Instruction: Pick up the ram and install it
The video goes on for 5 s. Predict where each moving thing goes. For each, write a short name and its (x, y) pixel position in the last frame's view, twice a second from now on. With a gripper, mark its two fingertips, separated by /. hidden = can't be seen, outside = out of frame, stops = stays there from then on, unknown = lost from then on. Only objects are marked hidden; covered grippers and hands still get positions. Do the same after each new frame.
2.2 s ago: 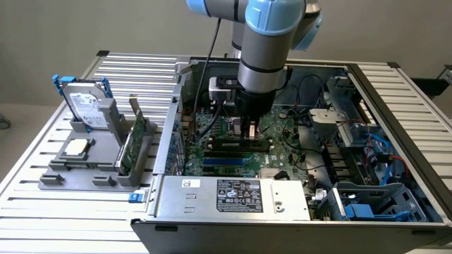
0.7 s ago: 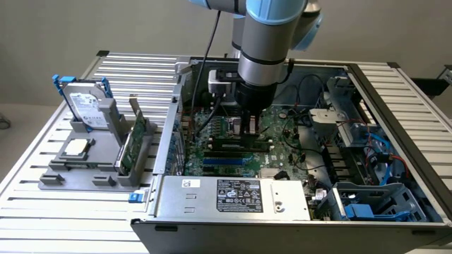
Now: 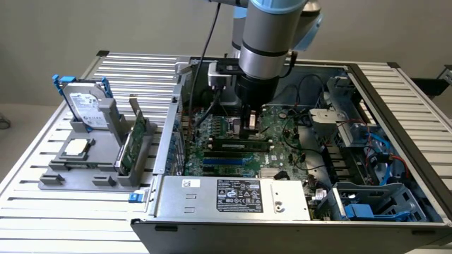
gripper: (243, 134)/(243, 138) (241, 137)/(241, 137) (236, 137)/(236, 137) (234, 137)/(234, 137) (234, 135)/(234, 135) (236, 135)/(236, 135) (238, 135)/(238, 135) (238, 137)/(238, 137) stops

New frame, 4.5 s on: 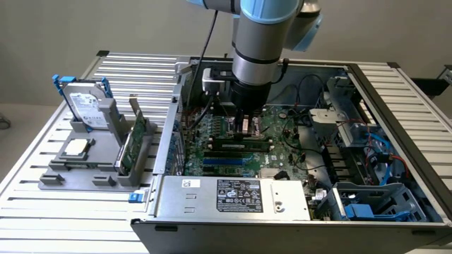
gripper: (238, 139)/(238, 139) (238, 139)/(238, 139) (238, 140)/(238, 140) (238, 140)/(238, 140) (237, 141)/(237, 141) (237, 142)/(237, 142) (237, 139)/(237, 139) (239, 135)/(239, 135) (246, 133)/(246, 133) (250, 131)/(250, 131) (250, 131)/(250, 131)

